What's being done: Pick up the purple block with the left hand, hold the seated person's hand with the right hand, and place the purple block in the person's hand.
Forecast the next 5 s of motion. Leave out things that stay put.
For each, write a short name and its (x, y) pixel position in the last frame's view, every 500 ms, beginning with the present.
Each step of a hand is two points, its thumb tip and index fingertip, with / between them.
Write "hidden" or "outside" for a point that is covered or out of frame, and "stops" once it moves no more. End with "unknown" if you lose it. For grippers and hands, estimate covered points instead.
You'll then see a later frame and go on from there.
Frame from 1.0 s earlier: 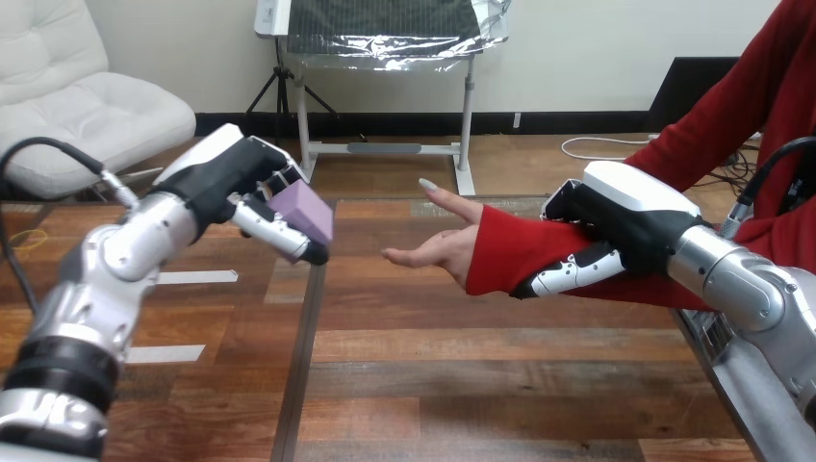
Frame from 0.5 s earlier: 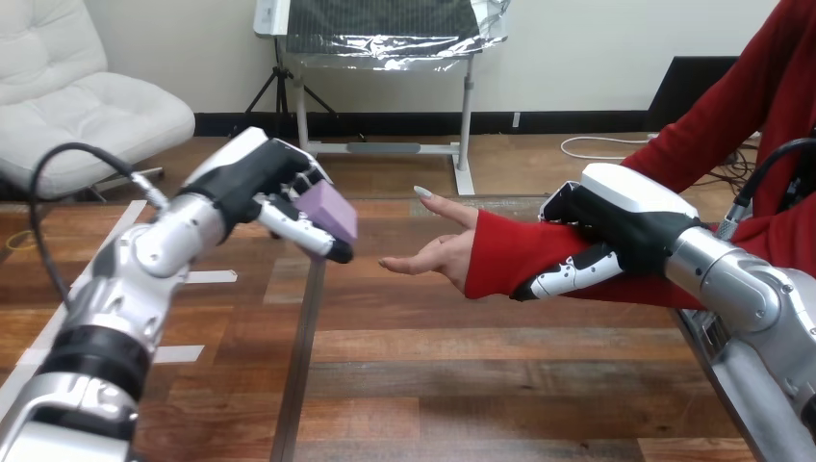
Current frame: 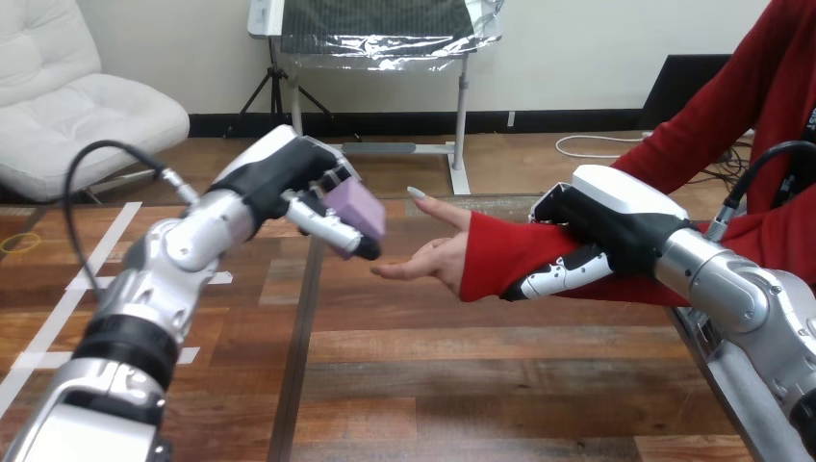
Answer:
purple block: (352, 218) (376, 206) (393, 196) (401, 195) (403, 201) (401, 208) (400, 216) (397, 223) (397, 224) (402, 219) (403, 226)
left robot hand: (376, 251)/(358, 182) (399, 242)/(384, 168) (416, 233)/(403, 158) (425, 232)/(412, 158) (424, 236)/(412, 164) (423, 241)/(412, 173) (423, 247)/(413, 182) (424, 251)/(421, 193) (434, 242)/(433, 193) (443, 215)/(433, 179) (431, 192)/(424, 178)
right robot hand: (502, 296)/(530, 223) (493, 296)/(523, 223) (482, 296)/(512, 223) (469, 291)/(501, 221) (464, 291)/(497, 224) (462, 295)/(494, 228) (461, 299)/(491, 231) (459, 301)/(487, 233) (456, 296)/(483, 228) (457, 289)/(484, 223) (465, 293)/(483, 229)
human hand on the left: (408, 189)/(371, 269) (408, 187)/(367, 263) (408, 185)/(366, 249) (407, 172)/(373, 224) (405, 177)/(376, 232) (403, 182)/(376, 239) (401, 187)/(376, 246) (398, 192)/(375, 252) (399, 190)/(374, 250) (407, 185)/(378, 244) (409, 193)/(381, 251)

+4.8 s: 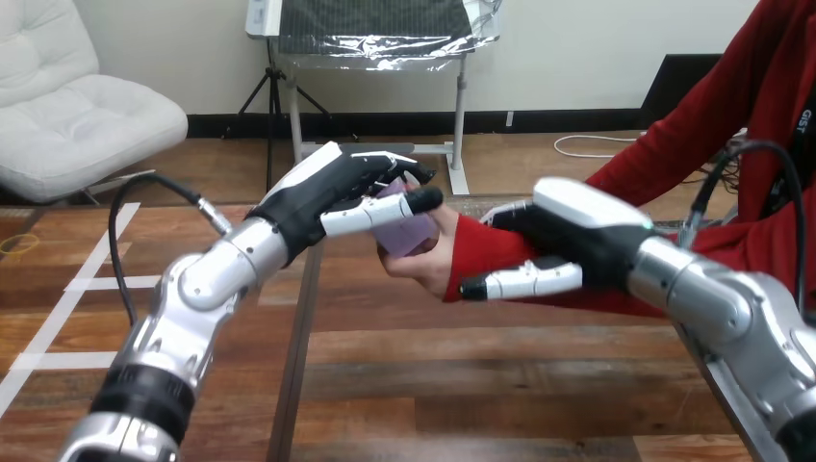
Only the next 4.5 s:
purple block: (403, 219) (404, 237) (411, 252) (442, 281) (487, 295) (507, 295) stops
left robot hand: (441, 197)/(432, 177) (415, 186)/(411, 178) (387, 184)/(383, 192) (370, 199)/(365, 216) (364, 221)/(362, 238) (363, 218)/(361, 237) (364, 198)/(360, 223) (347, 189)/(354, 199) (316, 187)/(345, 170) (286, 185)/(336, 141)
right robot hand: (460, 290)/(482, 223) (473, 298)/(485, 237) (490, 298)/(493, 246) (509, 287)/(508, 230) (529, 266)/(527, 193) (563, 255)/(538, 157) (605, 253)/(544, 126) (618, 260)/(533, 126) (610, 272)/(510, 148) (602, 284)/(487, 169)
human hand on the left: (411, 186)/(379, 244) (408, 202)/(383, 262) (412, 213)/(392, 280) (442, 245)/(423, 308) (497, 265)/(468, 317) (522, 267)/(485, 315) stops
human hand on the right: outside outside outside outside outside outside (585, 197)/(575, 193) (567, 191)/(555, 190) (537, 183)/(522, 186) (507, 174)/(489, 182)

